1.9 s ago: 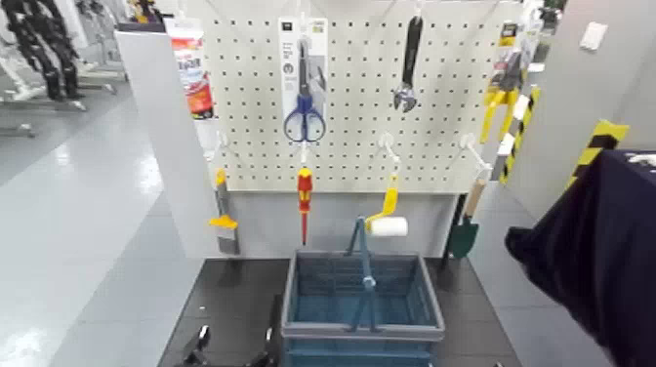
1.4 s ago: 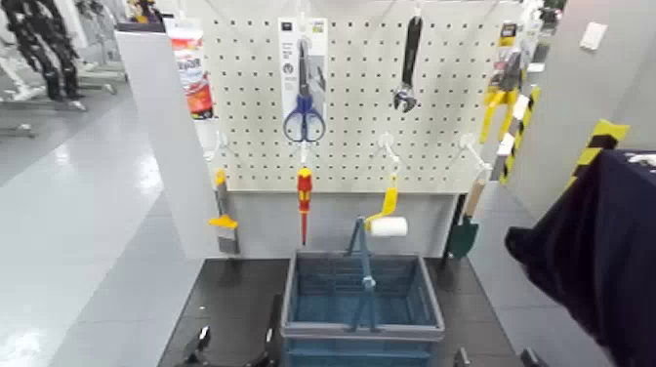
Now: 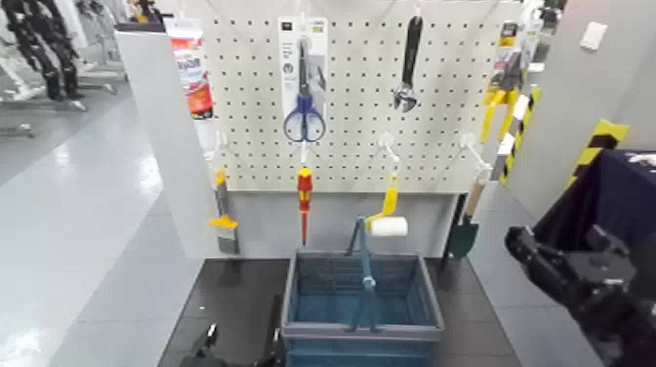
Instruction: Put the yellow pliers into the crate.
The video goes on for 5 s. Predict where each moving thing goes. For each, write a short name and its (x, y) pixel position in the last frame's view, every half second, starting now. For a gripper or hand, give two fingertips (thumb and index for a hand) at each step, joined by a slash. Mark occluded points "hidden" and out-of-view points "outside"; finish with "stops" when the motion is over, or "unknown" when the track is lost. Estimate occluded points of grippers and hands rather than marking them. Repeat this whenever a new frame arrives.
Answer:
yellow pliers on packaging card: (506, 80) (506, 80) (506, 80) (506, 80) (506, 80) (506, 80) (509, 78) (512, 75) (514, 71) (514, 60) (511, 45)
left gripper: (214, 325)/(277, 330) (216, 324)/(279, 330) (218, 323)/(281, 329) (222, 321)/(286, 330) (228, 317)/(291, 327) (233, 313)/(295, 324) stops
right gripper: (516, 229)/(594, 228) (532, 187)/(598, 182) (549, 146)/(601, 136) (547, 123)/(600, 115) (533, 100)/(577, 93) (512, 89)/(548, 81) (504, 80)/(530, 73) (500, 71)/(514, 65) (497, 64)/(504, 59) (496, 52)/(503, 47) (496, 31)/(503, 25)

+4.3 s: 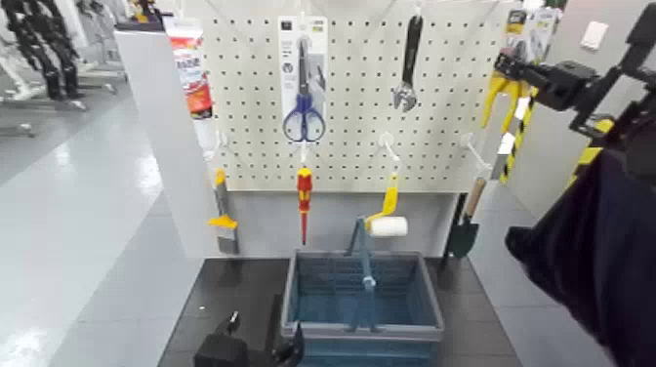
yellow pliers on packaging card: (516, 68) (510, 49) (512, 38) (501, 44) (471, 75) (441, 115) (419, 171) (415, 222) (416, 247) (416, 270) (414, 296)
right gripper: (497, 62)/(504, 56) (494, 37)/(501, 32) (498, 21)/(505, 15) (487, 26)/(494, 20) (454, 64)/(462, 58) (423, 108)/(431, 102) (402, 164)/(410, 158) (399, 215)/(406, 209) (399, 239)/(407, 233) (397, 250)/(408, 244) (392, 257)/(410, 249)

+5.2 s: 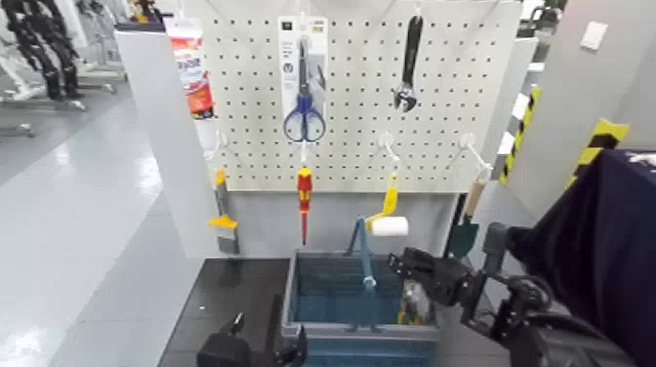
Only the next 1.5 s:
yellow pliers on packaging card: (414, 307) (370, 338) (361, 344) (361, 344)
right gripper: (391, 259)/(411, 251) (402, 253)/(436, 243) (422, 282)/(471, 276) (438, 337)/(499, 335)
human hand: outside (652, 290)/(640, 282) (629, 290)/(617, 280) (594, 291)/(585, 280)

